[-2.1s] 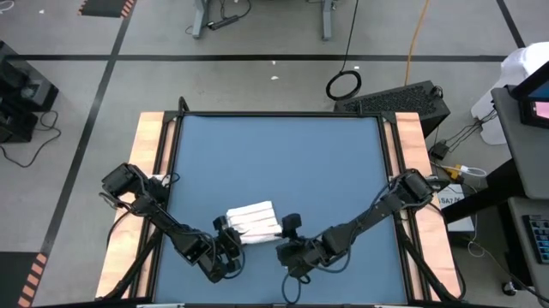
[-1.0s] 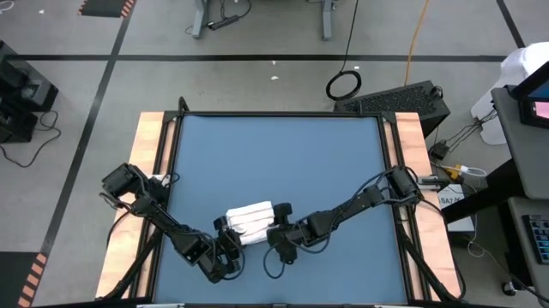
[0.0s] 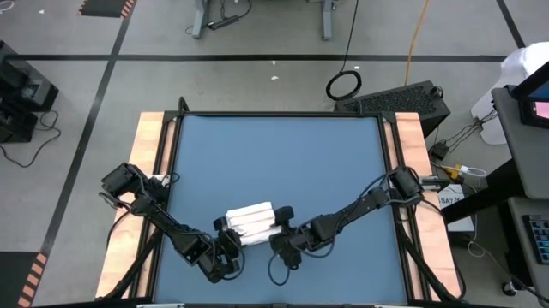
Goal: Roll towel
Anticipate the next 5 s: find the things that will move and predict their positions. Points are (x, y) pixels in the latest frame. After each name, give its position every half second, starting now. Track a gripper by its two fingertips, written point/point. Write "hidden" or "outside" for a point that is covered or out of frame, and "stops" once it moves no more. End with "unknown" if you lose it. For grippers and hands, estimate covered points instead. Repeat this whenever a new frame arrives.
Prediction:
robot's left gripper: (243, 239)/(244, 246) (243, 239)/(245, 246) (243, 239)/(244, 246) (243, 239)/(245, 246) (239, 229)/(242, 244) (240, 241)/(241, 259) (242, 236)/(243, 250) (240, 227)/(242, 241) (240, 228)/(241, 237) stops
robot's right gripper: (274, 244)/(271, 226) (273, 239)/(271, 221) (275, 242)/(272, 224) (274, 242)/(273, 227) (274, 242)/(274, 235) (275, 242)/(275, 237) (275, 242)/(275, 236) (275, 241)/(276, 236) (279, 240)/(278, 229) (274, 247)/(273, 231) (268, 238)/(269, 224)

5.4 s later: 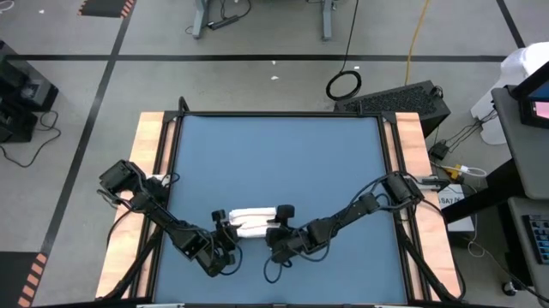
robot's right gripper: (266, 234)/(268, 220) (268, 234)/(270, 220) (268, 236)/(269, 224) (271, 240)/(272, 232) (270, 237)/(272, 232) (270, 237)/(271, 231) (269, 235)/(268, 218) (256, 243)/(256, 230) (259, 237)/(259, 224) stops

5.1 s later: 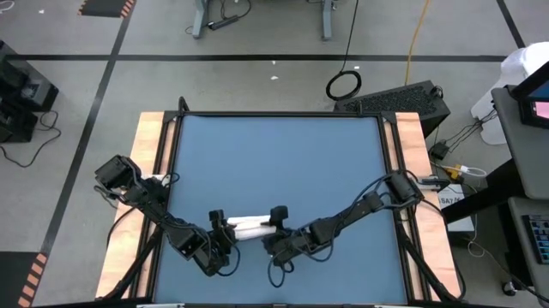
robot's right gripper: (261, 239)/(261, 223) (264, 238)/(263, 221) (265, 237)/(266, 223) (266, 237)/(267, 226) (265, 238)/(267, 229) (266, 241)/(267, 232) (268, 244)/(268, 232) (256, 250)/(255, 235) (245, 243)/(246, 238) (248, 236)/(248, 236) (261, 239)/(261, 238)

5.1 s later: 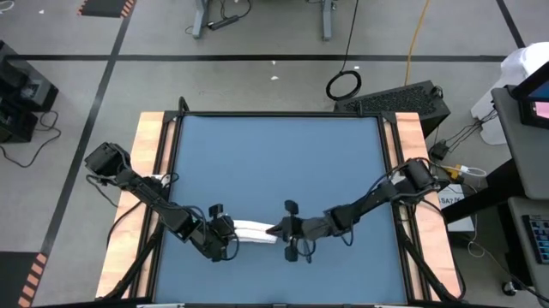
robot's left gripper: (234, 231)/(234, 237) (234, 232)/(235, 239) (235, 231)/(235, 238) (234, 231)/(235, 237) (235, 230)/(236, 237) (231, 226)/(231, 232) (252, 230)/(252, 238) (248, 232)/(249, 234) (242, 232)/(242, 232) stops
robot's right gripper: (266, 233)/(266, 233) (255, 238)/(255, 238) (252, 231)/(252, 230) (255, 231)/(255, 231) (256, 231)/(256, 231) stops

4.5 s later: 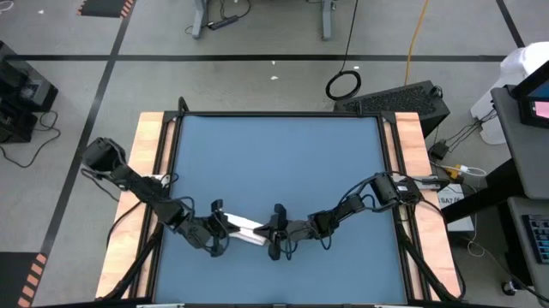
white towel: (244, 229) (243, 230) (242, 231) (241, 232) (240, 232) (239, 232) (236, 233) (236, 236) (238, 239) (245, 242) (249, 244)
robot's left gripper: (239, 230)/(239, 231) (239, 232)/(239, 232) (238, 232)/(238, 233) (238, 233)/(238, 233) (239, 232)/(239, 233) (238, 227)/(237, 236) (229, 232)/(229, 232) (226, 235)/(226, 235) (223, 234)/(223, 234) stops
robot's right gripper: (258, 233)/(258, 233) (258, 235)/(259, 234) (256, 235)/(256, 234) (238, 234)/(238, 234) (242, 230)/(242, 230) (245, 233)/(245, 232) (246, 236)/(246, 235) (248, 240)/(248, 239) (249, 241)/(249, 241) (258, 245)/(258, 244) (259, 242)/(259, 242)

